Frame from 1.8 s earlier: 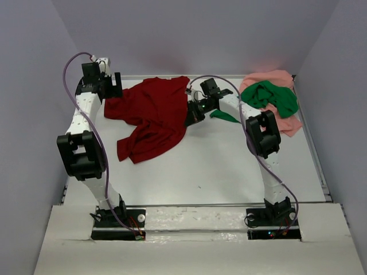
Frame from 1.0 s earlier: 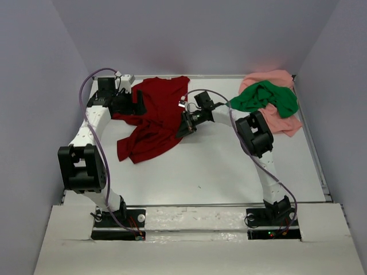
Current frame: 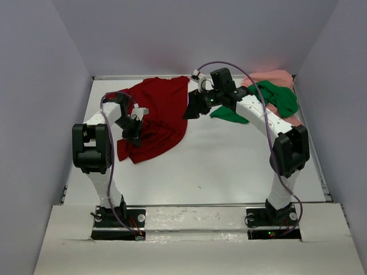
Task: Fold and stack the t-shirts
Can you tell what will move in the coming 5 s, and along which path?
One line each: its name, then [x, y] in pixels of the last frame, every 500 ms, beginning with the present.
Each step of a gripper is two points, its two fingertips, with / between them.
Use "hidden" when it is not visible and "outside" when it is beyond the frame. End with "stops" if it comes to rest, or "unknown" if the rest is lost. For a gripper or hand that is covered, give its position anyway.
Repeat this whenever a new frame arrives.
robot's left gripper: [141, 146]/[141, 146] [114, 106]/[132, 108] [98, 109]/[117, 106] [94, 106]/[114, 104] [93, 109]/[112, 106] stops
robot's right gripper: [183, 117]/[189, 113] [165, 140]/[171, 138] [140, 163]/[140, 163] [139, 158]/[139, 158] [136, 152]/[136, 152] [131, 145]/[131, 145] [132, 155]/[132, 155] [138, 164]/[138, 164] [138, 163]/[138, 163] [128, 149]/[128, 149] [137, 156]/[137, 156]

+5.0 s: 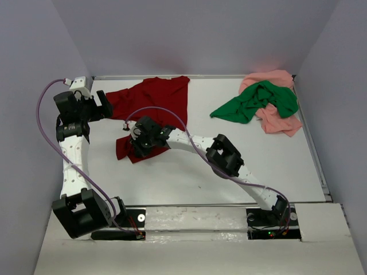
dark red t-shirt: [154, 115] [156, 117] [160, 124] [163, 131] [165, 135] [165, 135] [165, 135] [165, 135] [165, 135] [165, 135] [171, 138]
robot's left gripper: [93, 109]/[112, 106] [92, 109]/[111, 106] [101, 111]/[118, 108] [115, 115]/[131, 114] [127, 118]/[142, 118] [118, 118]/[134, 117] [114, 127]/[131, 124] [108, 121]/[124, 116] [109, 129]/[122, 124] [115, 125]/[115, 125] [141, 94]/[141, 94]
robot's right gripper: [137, 156]/[137, 156] [151, 164]/[151, 164] [179, 169]/[179, 169] [187, 193]/[187, 193] [174, 176]/[178, 167] [183, 123]/[193, 116] [193, 110]/[204, 105] [196, 111]/[206, 106] [203, 106]/[213, 102] stops

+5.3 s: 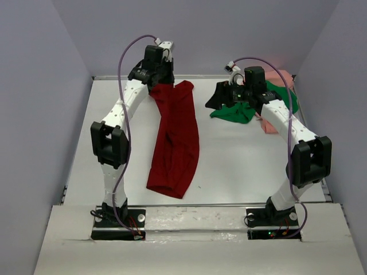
robot's left gripper: [173, 79]/[173, 79] [190, 112]/[205, 117] [158, 104]/[175, 108] [151, 119]/[168, 122] [153, 130]/[167, 132] [155, 132]/[167, 135] [147, 126]/[162, 128] [146, 133]/[154, 133] [153, 137]/[164, 139] [83, 45]/[112, 48] [107, 80]/[129, 80]
robot's right gripper: [206, 105]/[215, 101] [208, 103]/[217, 100] [206, 108]/[215, 106] [200, 111]/[208, 109] [188, 116]/[196, 114] [183, 124]/[191, 122] [179, 125]/[187, 124] [174, 132]/[182, 128] [187, 134]/[195, 130] [212, 97]/[226, 86] [224, 99]/[242, 86]

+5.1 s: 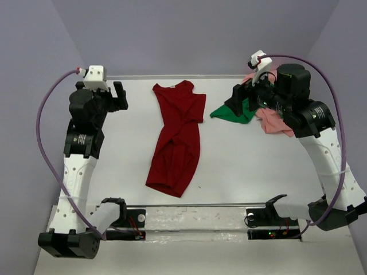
robot's left gripper: [100, 90]/[123, 91] [84, 117]/[107, 118] [137, 132]/[151, 136] [157, 154]/[167, 161] [155, 151]/[165, 160] [158, 161]/[166, 174] [152, 170]/[158, 184] [152, 172]/[158, 185] [153, 176]/[156, 183] [155, 179]/[155, 179] [163, 155]/[164, 156]
robot's right gripper: [226, 100]/[243, 88] [226, 103]/[243, 91] [224, 103]/[240, 93] [221, 104]/[237, 94] [218, 107]/[233, 98] [217, 108]/[232, 99] [217, 111]/[231, 102] [217, 111]/[232, 102] [218, 110]/[232, 101] [219, 108]/[234, 98] [218, 112]/[231, 103]

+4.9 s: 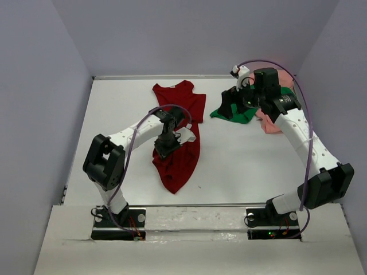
robot's left gripper: [163, 159]/[164, 161] [168, 156]/[168, 158] [192, 176]/[194, 191] [179, 135]/[188, 149] [161, 144]/[172, 155] [163, 164]/[168, 171] [168, 163]/[173, 170] [176, 159]/[176, 159] [175, 152]/[175, 152] [165, 156]/[173, 164] [157, 106]/[172, 116]
robot's right gripper: [218, 111]/[232, 101] [217, 113]/[231, 104] [217, 113]/[231, 104] [211, 119]/[222, 111] [192, 151]/[199, 147] [188, 167]/[193, 164] [187, 166]/[192, 163] [192, 150]/[198, 142] [195, 147]/[202, 139] [193, 158]/[199, 155] [184, 118]/[191, 113]

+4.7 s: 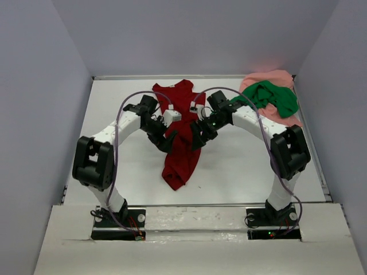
robot's left gripper: [162, 141]/[171, 152] [151, 104]/[169, 109] [156, 108]/[170, 111] [161, 103]/[174, 105] [144, 79]/[163, 81] [126, 101]/[145, 103] [146, 127]/[160, 133] [147, 129]/[161, 136] [144, 122]/[159, 129] stops
robot's right gripper: [192, 149]/[200, 143] [188, 119]/[188, 119] [184, 110]/[184, 110] [183, 122]/[183, 121] [190, 93]/[199, 87] [203, 117]/[217, 107] [192, 156]/[196, 151] [183, 181]/[187, 173] [179, 183]/[184, 172] [174, 168]/[182, 155] [177, 178]/[184, 167]

